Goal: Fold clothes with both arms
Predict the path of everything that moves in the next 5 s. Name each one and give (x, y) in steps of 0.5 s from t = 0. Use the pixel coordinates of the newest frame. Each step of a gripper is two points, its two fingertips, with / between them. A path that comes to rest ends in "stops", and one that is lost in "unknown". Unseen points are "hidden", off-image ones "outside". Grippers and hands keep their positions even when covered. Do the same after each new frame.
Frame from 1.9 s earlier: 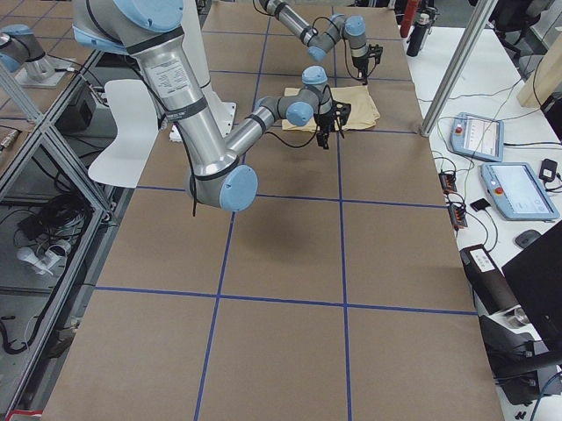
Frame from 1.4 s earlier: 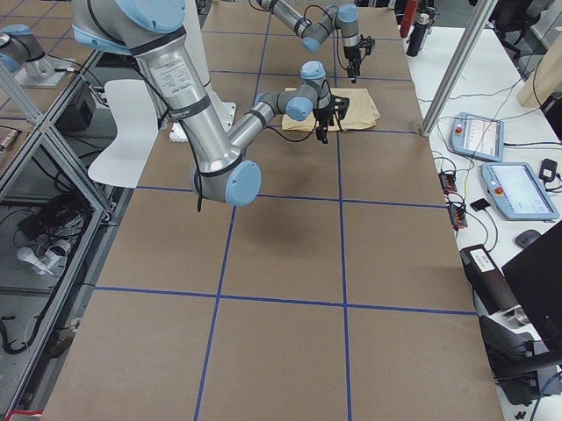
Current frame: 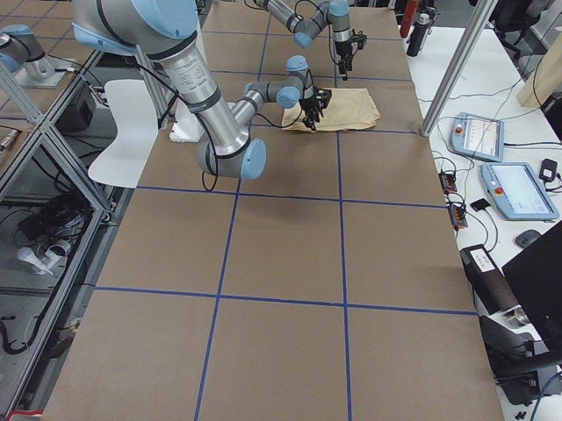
pale yellow shirt: (330, 109) (330, 109) (330, 109) (330, 109) (330, 109) (330, 109) (330, 109) (329, 110) (324, 114) (320, 119) (318, 121)
robot's right gripper: (318, 123)/(314, 131) (313, 126)/(311, 130) (312, 127)/(310, 131) (311, 128)/(310, 131) (311, 129)/(309, 132) (311, 129)/(310, 132) (312, 129)/(310, 132) (311, 130)/(311, 130) (301, 135)/(301, 135) (294, 136)/(293, 139) (297, 125)/(294, 138)

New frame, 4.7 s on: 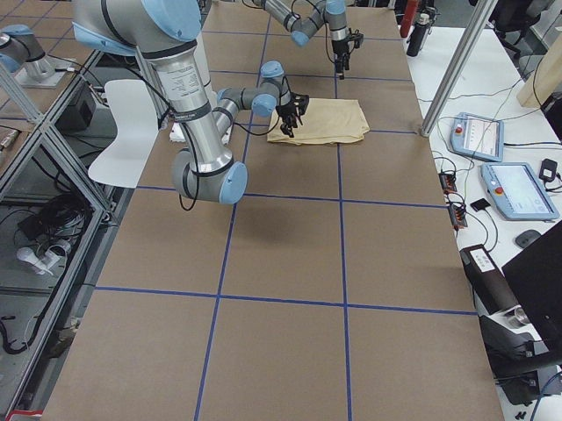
robot's left gripper: (347, 71)/(342, 80) (345, 71)/(340, 80) (344, 72)/(339, 81) (344, 72)/(339, 81) (344, 72)/(339, 81) (344, 72)/(339, 81) (344, 72)/(339, 81) (340, 73)/(335, 81) (302, 81)/(299, 87) (280, 94)/(278, 100) (274, 102)/(273, 106)
robot's right gripper: (295, 129)/(292, 137) (296, 126)/(297, 138) (298, 132)/(301, 138) (298, 133)/(299, 137) (297, 135)/(299, 137) (297, 136)/(297, 136) (293, 145)/(294, 147) (296, 131)/(297, 145) stops

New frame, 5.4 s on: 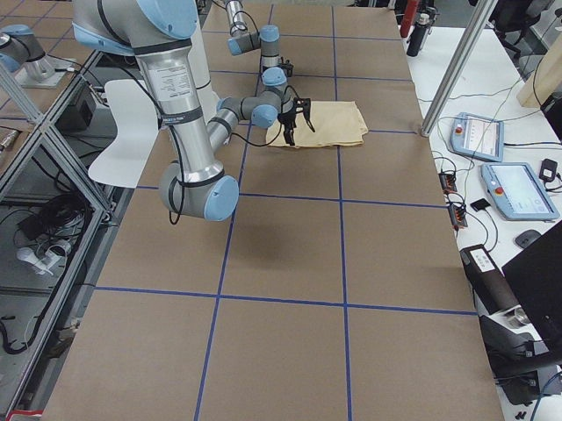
robot's right gripper: (294, 129)/(293, 145) (294, 129)/(292, 145) (289, 129)/(282, 144) (276, 130)/(264, 141) (274, 130)/(263, 138) (275, 133)/(265, 140) (278, 131)/(269, 137) (277, 132)/(269, 138) (277, 133)/(269, 138) (276, 131)/(272, 133) (275, 132)/(274, 132)

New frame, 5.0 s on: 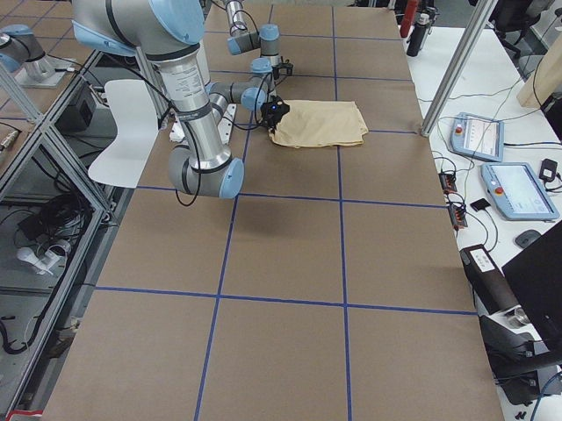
pale yellow shirt: (317, 124) (304, 122) (290, 121) (283, 120) (290, 121) (297, 122) stops
robot's left gripper: (273, 106)/(273, 107) (271, 103)/(271, 103) (258, 83)/(258, 83) (267, 83)/(267, 83) (295, 90)/(295, 91) (312, 96)/(312, 96) (322, 96)/(322, 98) (332, 76)/(329, 84) (336, 42)/(328, 51) outside/(326, 9) outside
robot's right gripper: (275, 132)/(274, 132) (273, 125)/(272, 125) (251, 105)/(250, 105) (271, 106)/(270, 106) (300, 113)/(300, 114) (313, 118)/(312, 119) (321, 120)/(318, 123) (333, 118)/(323, 131) (329, 139)/(323, 155) (317, 185)/(317, 207) (283, 234)/(285, 261)

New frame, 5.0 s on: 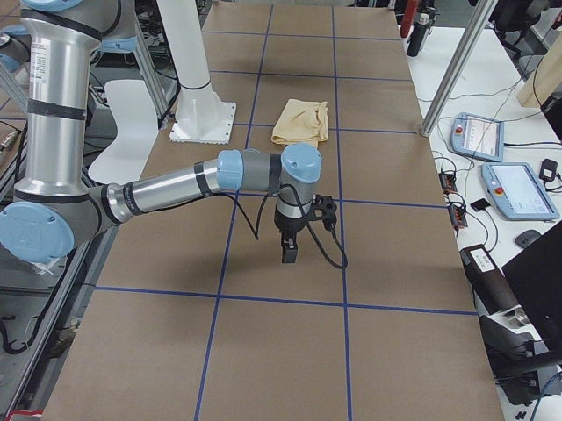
robot's right gripper: (283, 233)/(286, 261) (279, 242)/(280, 271) stops

